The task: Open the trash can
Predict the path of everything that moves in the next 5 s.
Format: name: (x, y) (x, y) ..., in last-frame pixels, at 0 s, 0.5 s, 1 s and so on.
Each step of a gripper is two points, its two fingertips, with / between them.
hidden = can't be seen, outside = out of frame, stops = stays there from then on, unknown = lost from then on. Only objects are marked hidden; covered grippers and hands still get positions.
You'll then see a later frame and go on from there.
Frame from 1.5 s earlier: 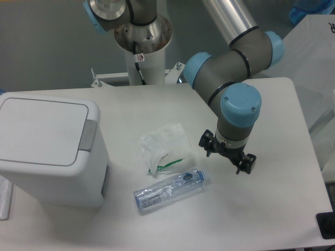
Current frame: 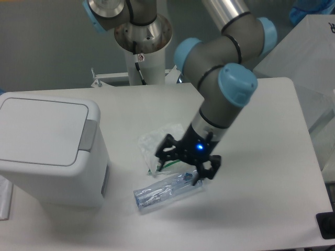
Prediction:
white trash can lid: (42, 131) (42, 131) (42, 131) (42, 131) (42, 131) (42, 131) (42, 131) (25, 122) (4, 117) stops
gripper: (194, 183)/(163, 171) (155, 170)/(123, 152) (136, 160)/(102, 140) (120, 160)/(87, 138) (122, 161)/(89, 140) (123, 162)/(90, 141) (125, 162)/(91, 142) (124, 163)/(91, 142) (130, 163)/(96, 143) (163, 162)/(129, 144) (203, 163)/(169, 150)

